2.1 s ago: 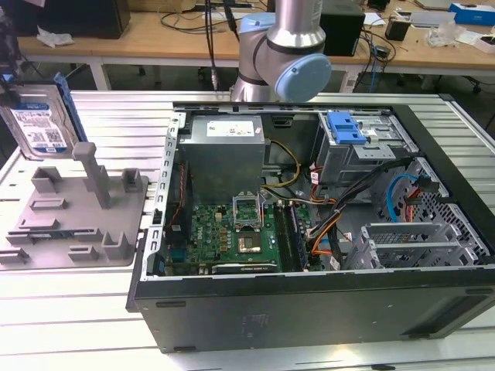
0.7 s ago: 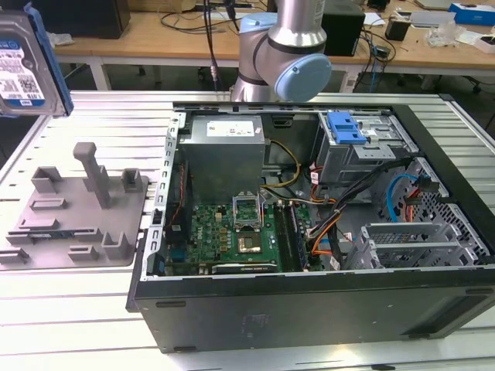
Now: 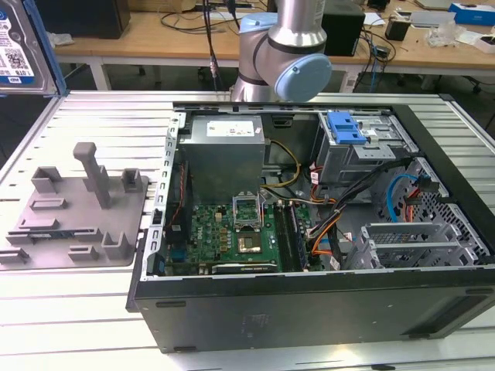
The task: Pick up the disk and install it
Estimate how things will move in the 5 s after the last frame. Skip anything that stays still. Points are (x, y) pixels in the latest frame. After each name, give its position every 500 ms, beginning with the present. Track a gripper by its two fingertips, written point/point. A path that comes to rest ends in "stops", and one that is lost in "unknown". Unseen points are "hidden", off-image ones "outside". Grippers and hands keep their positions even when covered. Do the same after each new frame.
hard disk in blue caddy: (8, 43) (8, 43) (9, 44) (13, 44) (22, 46) (28, 49) (33, 53) (45, 58) (61, 62) (78, 66) (97, 69)
gripper: outside outside outside outside outside outside (3, 19)/outside (14, 22)/(4, 31) (30, 24)/(21, 34) (54, 29)/(46, 39) (80, 33)/(73, 43)

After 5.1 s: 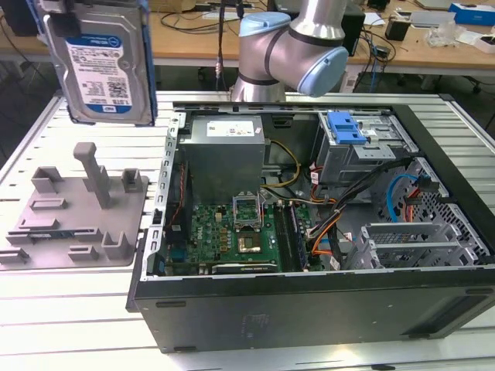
hard disk in blue caddy: (101, 70) (134, 73) (158, 77) (184, 81) (214, 84) (243, 86) (271, 89) (288, 90) stops
gripper: (85, 33)/(78, 44) (112, 37)/(107, 48) (138, 41)/(134, 52) (164, 44)/(162, 56) (199, 48)/(199, 60) (228, 51)/(229, 63) (257, 54)/(260, 66) (269, 54)/(273, 66) stops

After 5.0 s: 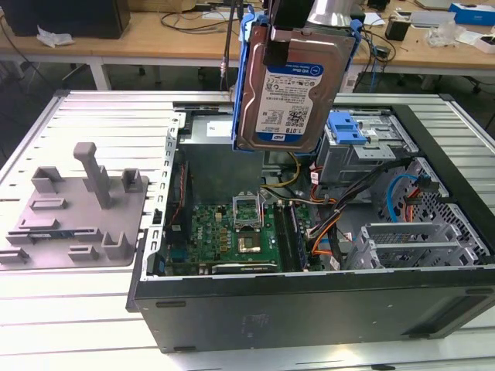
hard disk in blue caddy: (290, 90) (290, 90) (290, 90) (292, 91) (296, 92) (302, 97) (308, 102) (315, 108) (323, 112) (339, 119) (357, 129)
gripper: (270, 54)/(274, 66) (270, 54)/(274, 66) (270, 54)/(274, 66) (271, 54)/(275, 66) (276, 57)/(281, 69) (290, 64)/(295, 77) (294, 68)/(299, 82) (295, 71)/(301, 86) (302, 76)/(308, 92) (320, 82)/(328, 99) (333, 88)/(341, 106)

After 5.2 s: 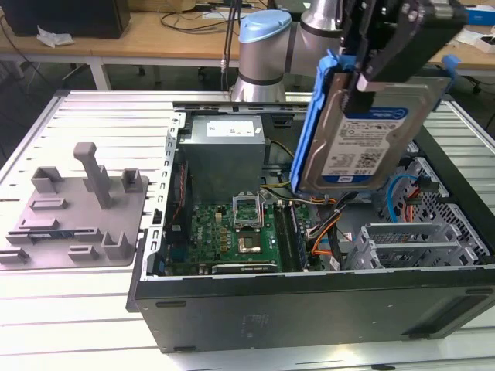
hard disk in blue caddy: (364, 132) (384, 138) (405, 144) (425, 148) (443, 152) (459, 155) (472, 156) (479, 157) stops
gripper: (343, 92)/(352, 110) (365, 98)/(376, 117) (387, 103)/(400, 122) (406, 107)/(421, 127) (428, 111)/(444, 131) (441, 112)/(458, 132) (455, 113)/(472, 134) (464, 115)/(482, 135) stops

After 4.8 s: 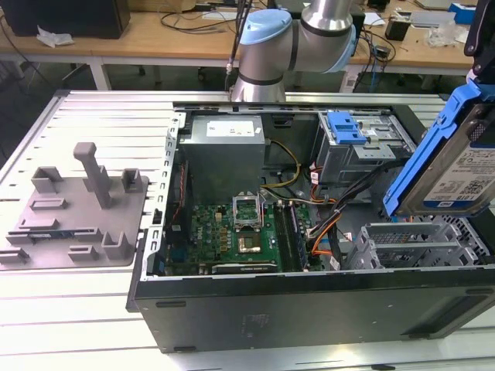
hard disk in blue caddy: (480, 158) (479, 159) (478, 160) (476, 160) (473, 160) (471, 161) (469, 163) (468, 163) (468, 164) stops
gripper: (464, 116)/(480, 137) (463, 117)/(479, 137) (462, 118)/(479, 138) (460, 119)/(476, 139) (457, 118)/(473, 138) (455, 121)/(470, 141) (453, 122)/(468, 142) (452, 122)/(467, 142) (451, 123)/(466, 143) (450, 125)/(465, 145) (449, 127)/(464, 147)

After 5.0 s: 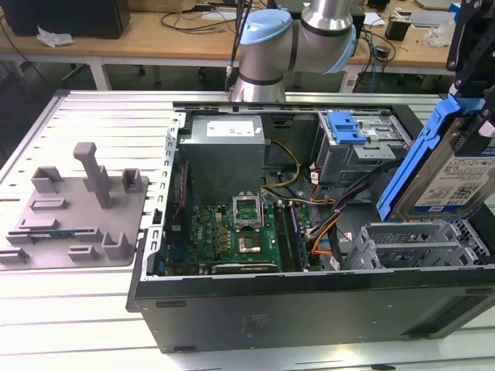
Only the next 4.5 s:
hard disk in blue caddy: (466, 166) (463, 170) (461, 173) (460, 175) (459, 177) (457, 179) (455, 182) (452, 186) (450, 189) (447, 193)
gripper: (449, 127)/(464, 147) (447, 130)/(461, 150) (445, 134)/(459, 154) (444, 136)/(458, 156) (442, 138)/(456, 158) (440, 141)/(454, 161) (438, 144)/(452, 164) (436, 147)/(449, 167) (434, 152)/(447, 172) (432, 156)/(444, 176)

